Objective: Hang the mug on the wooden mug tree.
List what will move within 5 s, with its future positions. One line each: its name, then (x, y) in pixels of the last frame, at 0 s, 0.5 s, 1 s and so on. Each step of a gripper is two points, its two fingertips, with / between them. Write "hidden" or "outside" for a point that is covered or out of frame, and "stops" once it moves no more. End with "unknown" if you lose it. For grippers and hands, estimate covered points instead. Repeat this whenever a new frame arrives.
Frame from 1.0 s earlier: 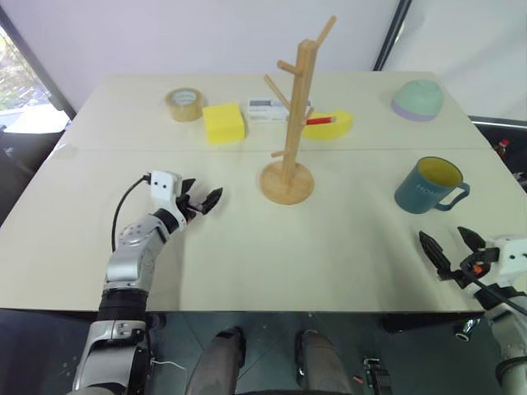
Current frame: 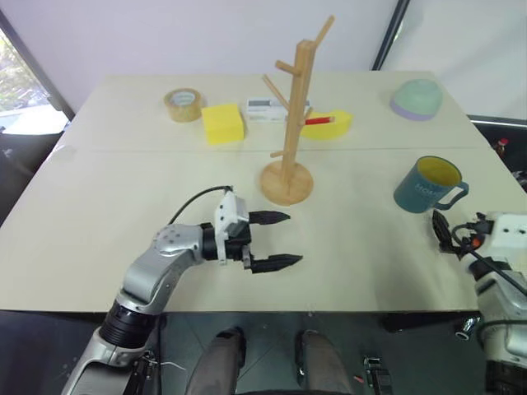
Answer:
teal mug with yellow interior: (429, 185) (427, 181) (425, 181) (398, 177) (361, 167) (324, 158) (339, 138) (318, 142) (314, 144) (311, 146) (310, 148)
left gripper: (291, 216)/(303, 257) (296, 214)/(308, 257) (293, 214)/(306, 256) (274, 201)/(289, 240) (253, 186)/(270, 221) (232, 171)/(252, 202) (234, 171)/(253, 202) (234, 170)/(254, 202) (218, 170)/(241, 196) (199, 170)/(226, 189) (179, 174)/(208, 186)
right gripper: (434, 210)/(477, 213) (436, 200)/(466, 197) (443, 191)/(454, 188) (415, 176)/(421, 172) (375, 155)/(379, 150) (336, 134)/(338, 128) (355, 116)/(357, 110) (331, 121)/(333, 115) (343, 138)/(351, 130) (359, 159)/(375, 149) (363, 176)/(385, 168)

